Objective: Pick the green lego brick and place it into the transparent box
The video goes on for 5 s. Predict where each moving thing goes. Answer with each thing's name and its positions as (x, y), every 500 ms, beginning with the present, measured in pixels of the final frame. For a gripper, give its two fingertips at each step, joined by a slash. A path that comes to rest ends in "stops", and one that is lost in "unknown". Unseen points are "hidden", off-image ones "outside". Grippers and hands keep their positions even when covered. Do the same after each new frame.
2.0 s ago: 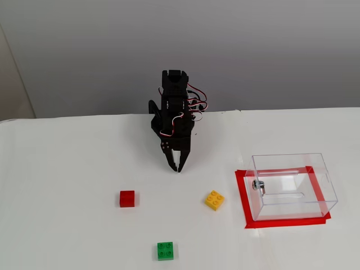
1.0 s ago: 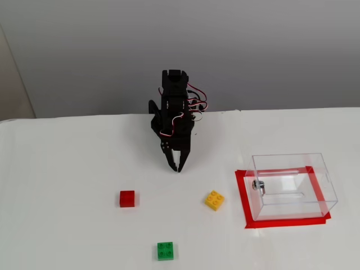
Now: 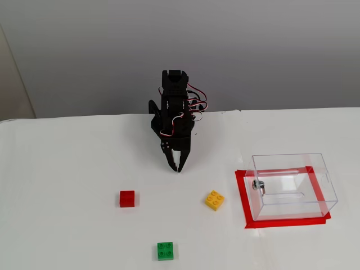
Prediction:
black robot gripper: (176, 171)/(179, 172) (176, 175)/(180, 175) (177, 178)/(180, 179) (184, 200)/(188, 200) (189, 222)/(192, 222) (157, 231)/(177, 228) (138, 231)/(179, 232) (144, 244)/(185, 242) (143, 250)/(183, 248) (142, 252)/(182, 250) (146, 252)/(182, 251)

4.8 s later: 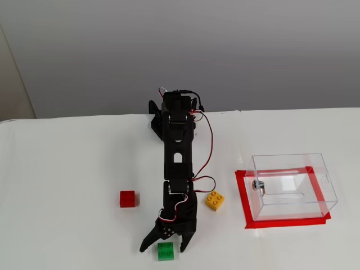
green lego brick: (165, 251) (170, 252) (174, 252) (175, 237) (188, 211) (227, 189) (264, 175) (286, 169) (295, 170) (288, 184) (282, 192)
black robot gripper: (141, 251)/(182, 251) (154, 253)/(182, 251) (164, 255)/(183, 251) (162, 241)/(185, 238) (175, 216)/(198, 213) (215, 196)/(234, 189) (255, 184)/(269, 173) (278, 179)/(288, 166) (287, 179)/(295, 166) stops

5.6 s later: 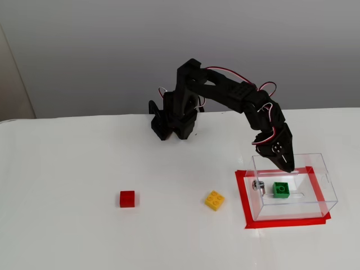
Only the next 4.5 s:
black robot gripper: (290, 172)/(293, 170) (261, 161)/(265, 160) (205, 168)/(209, 168) (184, 173)/(188, 174) (181, 184)/(184, 185) (181, 182)/(184, 183) (180, 177)/(183, 177) (179, 173)/(182, 174) stops

